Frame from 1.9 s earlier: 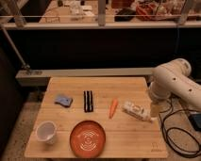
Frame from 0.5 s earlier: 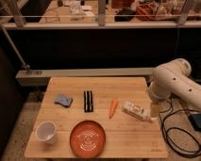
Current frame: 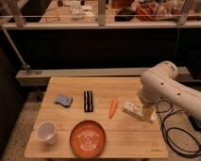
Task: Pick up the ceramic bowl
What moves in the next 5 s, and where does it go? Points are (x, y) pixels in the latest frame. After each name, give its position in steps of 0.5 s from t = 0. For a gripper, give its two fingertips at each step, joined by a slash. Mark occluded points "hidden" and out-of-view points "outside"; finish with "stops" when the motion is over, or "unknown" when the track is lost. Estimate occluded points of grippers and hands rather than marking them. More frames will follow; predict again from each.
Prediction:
robot's right gripper: (148, 120)/(140, 97) (144, 123)/(135, 100) (138, 125)/(126, 103) (134, 127)/(119, 106) (131, 128)/(113, 109) (127, 131)/(107, 113) (123, 134)/(103, 118) (121, 135)/(99, 121) (118, 137)/(96, 123) (115, 137)/(94, 125) (113, 139)/(92, 127)

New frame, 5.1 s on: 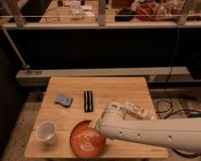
orange ceramic bowl: (88, 139) (88, 139) (88, 139) (88, 139) (87, 139) (86, 136) (85, 133) stops
robot's right gripper: (113, 139)/(91, 128) (112, 141)/(91, 130) (110, 144)/(90, 132) (110, 145)/(89, 134) (107, 146)/(91, 137) (104, 145)/(95, 140) (101, 141)/(99, 139) stops

